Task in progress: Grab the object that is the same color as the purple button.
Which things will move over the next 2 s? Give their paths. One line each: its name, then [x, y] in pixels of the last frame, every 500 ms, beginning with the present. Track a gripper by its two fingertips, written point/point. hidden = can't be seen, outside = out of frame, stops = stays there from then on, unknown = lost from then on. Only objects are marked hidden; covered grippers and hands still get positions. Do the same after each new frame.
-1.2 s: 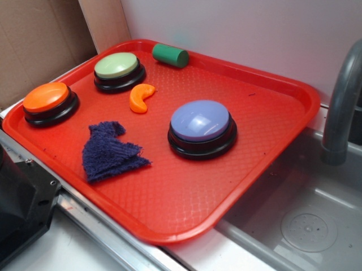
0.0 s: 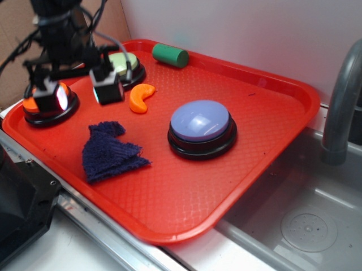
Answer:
dark purple cloth: [110, 154] [99, 142] [88, 131] [69, 104] [38, 53]
robot's right gripper: [62, 114]/[108, 106] [82, 164]/[125, 154] [97, 147]/[120, 148] [81, 88]/[93, 96] [56, 27]/[70, 34]

